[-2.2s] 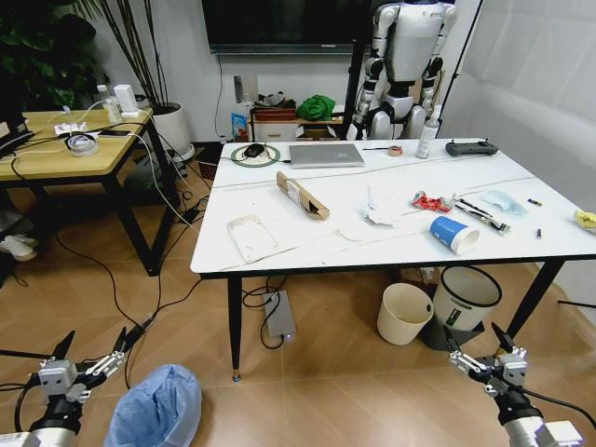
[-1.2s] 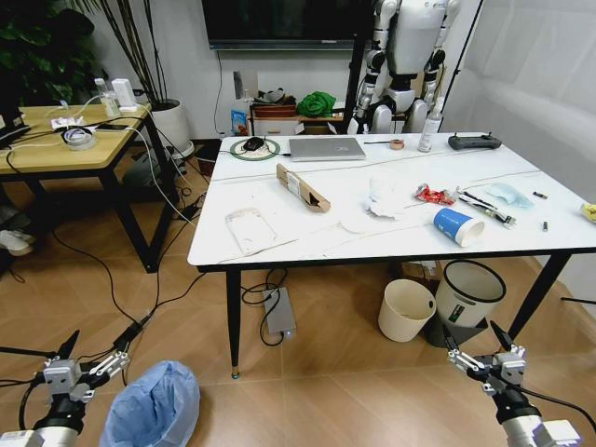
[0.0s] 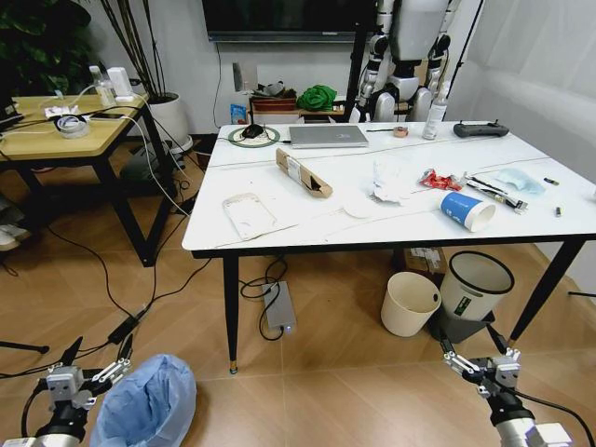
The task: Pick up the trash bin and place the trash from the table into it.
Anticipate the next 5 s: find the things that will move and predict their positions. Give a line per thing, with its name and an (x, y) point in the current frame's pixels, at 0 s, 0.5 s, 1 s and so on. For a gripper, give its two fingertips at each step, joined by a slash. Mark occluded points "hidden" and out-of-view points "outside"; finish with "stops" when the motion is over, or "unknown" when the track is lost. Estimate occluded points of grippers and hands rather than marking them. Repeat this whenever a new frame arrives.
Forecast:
trash bin with blue liner: (143, 407) (140, 405) (138, 403) (137, 401) (134, 399) (131, 397) (127, 396) (123, 394) stops
clear plastic package: (250, 216) (248, 208) (248, 203) (246, 196) (245, 188) (244, 180) (243, 173) (242, 164) stops
long brown cardboard box: (304, 173) (304, 167) (304, 161) (304, 154) (304, 147) (304, 140) (304, 132) (305, 124) stops
robot's left gripper: (83, 341)/(129, 337) (81, 372)/(124, 366) (76, 388)/(120, 381) (70, 382)/(115, 378) (67, 385)/(112, 380) (66, 386)/(112, 381) (67, 388)/(112, 383) (69, 390)/(114, 385) (9, 390)/(60, 381) (36, 403)/(80, 390) (52, 404)/(92, 392)
robot's right gripper: (485, 328)/(444, 332) (459, 347)/(422, 348) (458, 353)/(421, 354) (461, 355)/(423, 356) (462, 354)/(424, 355) (459, 352)/(422, 354) (458, 354)/(421, 356) (458, 355)/(422, 357) (451, 352)/(415, 354) (447, 357)/(411, 361) (448, 359)/(412, 364)

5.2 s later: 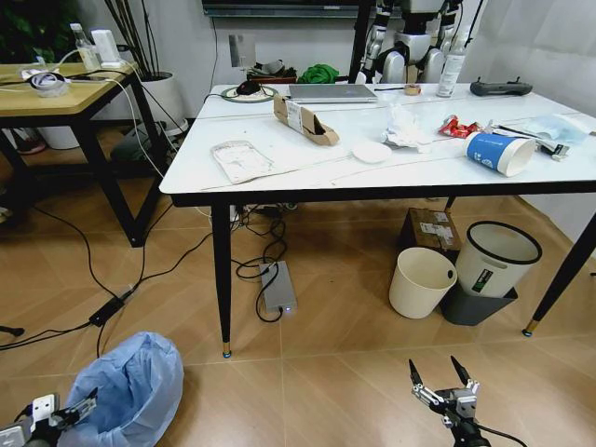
trash bin with blue liner: (121, 392) (121, 393) (120, 396) (141, 399) (173, 393) (200, 391) (214, 385) (221, 387) (223, 388) stops
clear plastic package: (242, 161) (242, 161) (242, 161) (242, 161) (242, 161) (242, 161) (243, 167) (245, 176) (246, 184) (246, 192) (247, 200)
long brown cardboard box: (305, 121) (305, 121) (305, 121) (305, 121) (305, 121) (305, 121) (305, 127) (305, 135) (304, 143) (304, 151) (304, 158)
robot's left gripper: (56, 403)/(94, 391) (67, 406)/(85, 401) (77, 405)/(77, 405) (102, 387)/(103, 387) (134, 371)/(135, 371) (164, 373)/(164, 373) (173, 359)/(174, 359) (179, 365)/(179, 365) stops
robot's right gripper: (450, 360)/(413, 364) (449, 358)/(413, 363) (449, 360)/(413, 364) (450, 358)/(414, 362) (448, 353)/(412, 358) (452, 356)/(415, 361) (454, 363)/(417, 368) (454, 359)/(417, 364) (455, 357)/(418, 362) (455, 354)/(418, 359) (468, 337)/(427, 342)

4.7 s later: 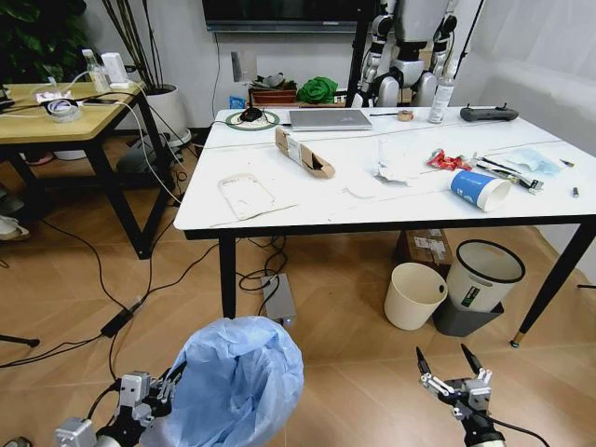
clear plastic package: (247, 196) (248, 202) (249, 209) (250, 216) (250, 222) (251, 228) (252, 234) (253, 239) (253, 244) (254, 249) (254, 252)
long brown cardboard box: (304, 154) (304, 160) (304, 167) (304, 174) (304, 180) (303, 186) (303, 191) (303, 197) (303, 202) (303, 207) (302, 211)
robot's right gripper: (461, 346)/(422, 350) (467, 337)/(427, 342) (467, 338)/(426, 343) (467, 338)/(426, 343) (467, 338)/(426, 343) (467, 338)/(426, 343) (467, 338)/(426, 343) (468, 337)/(427, 342) (468, 336)/(427, 341) (467, 336)/(426, 341) (455, 312)/(416, 318)

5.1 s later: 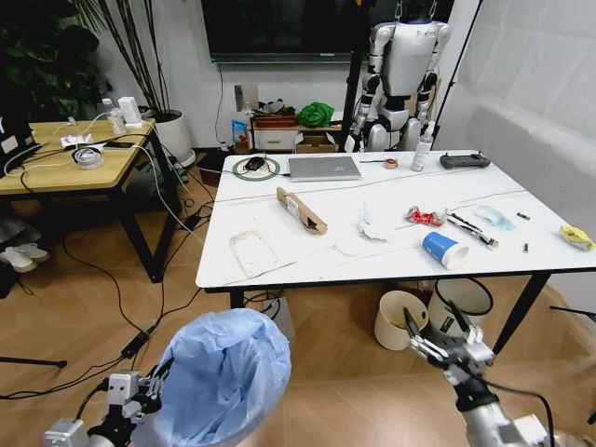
trash bin with blue liner: (215, 382) (187, 391) (183, 386) (180, 384) (178, 384) (178, 384) (178, 383) (177, 383) (177, 381) (179, 378) (184, 376)
clear plastic package: (254, 252) (254, 252) (254, 252) (254, 252) (254, 252) (254, 252) (255, 251) (257, 249) (255, 245) (240, 225) (192, 253)
robot's left gripper: (167, 363)/(167, 363) (137, 377)/(137, 377) (131, 375)/(131, 375) (124, 381)/(124, 381) (124, 378)/(124, 377) (124, 377)/(124, 377) (124, 376)/(124, 376) (123, 375)/(124, 375) (121, 375)/(122, 374) (125, 369)/(125, 369) (135, 362)/(135, 362)
robot's right gripper: (441, 298)/(402, 306) (372, 241)/(338, 249) (298, 235)/(267, 249) (262, 236)/(233, 257) (271, 243)/(247, 264) (273, 243)/(250, 264) (267, 246)/(249, 263) (262, 254)/(257, 259) (260, 259)/(260, 259) (260, 235)/(260, 235) (208, 253)/(208, 253)

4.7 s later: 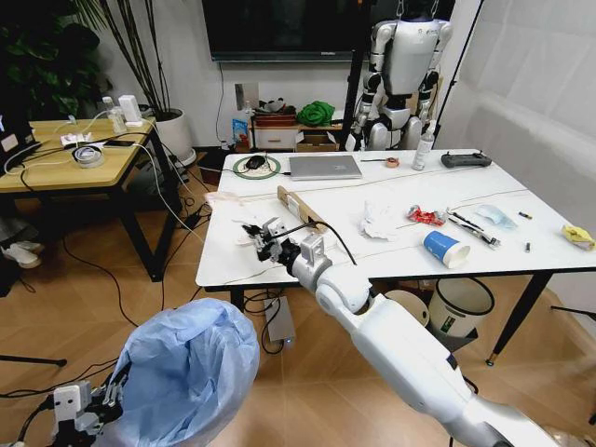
clear plastic package: (234, 217) (165, 277) (152, 356) (151, 366) (163, 376) (179, 372) (184, 384) (187, 371) stops
robot's left gripper: (127, 367)/(127, 366) (137, 354)/(137, 354) (133, 356)/(133, 356) (136, 353)/(136, 353) (136, 354)/(136, 354) (138, 353)/(138, 353) (141, 369)/(141, 369) (140, 365)/(140, 365) stops
robot's right gripper: (243, 228)/(242, 228) (189, 291)/(189, 291) (183, 363)/(183, 364) (182, 374)/(182, 374) (181, 381)/(181, 381) (192, 371)/(178, 394) (219, 292)/(186, 326) (272, 246)/(240, 263) (330, 207)/(302, 212) (324, 211)/(297, 217) (320, 216)/(295, 222)

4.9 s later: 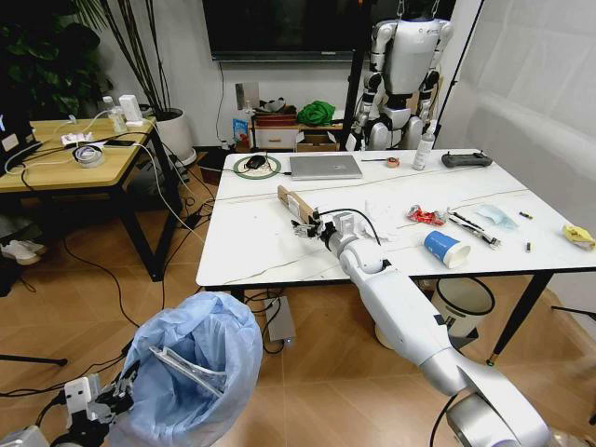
trash bin with blue liner: (187, 372) (187, 372) (187, 372) (186, 372) (188, 371) (188, 370) (188, 369) (188, 369) (187, 367) (188, 383) (187, 392)
clear plastic package: (188, 371) (188, 371) (187, 371) (186, 370) (188, 367) (188, 366) (189, 366) (189, 366) (188, 373) (188, 398) (184, 406)
long brown cardboard box: (303, 210) (302, 210) (301, 210) (275, 207) (210, 253) (189, 274) (167, 295) (151, 318) (162, 353) (171, 378) (171, 384)
robot's left gripper: (136, 365)/(136, 365) (135, 365)/(135, 365) (135, 365)/(135, 364) (135, 362)/(135, 362) (137, 359)/(137, 359) (138, 357)/(138, 357) (136, 359)/(137, 359) (137, 359)/(137, 359) (134, 358)/(134, 358) (137, 375)/(137, 375) (133, 398)/(133, 398)
robot's right gripper: (320, 215)/(295, 222) (315, 215)/(300, 220) (308, 218)/(306, 218) (289, 213)/(289, 213) (239, 272)/(239, 273) (210, 319)/(209, 319) (193, 324)/(193, 324) (190, 326)/(190, 326) (209, 314)/(194, 329) (230, 289)/(198, 319) (256, 278)/(225, 305)

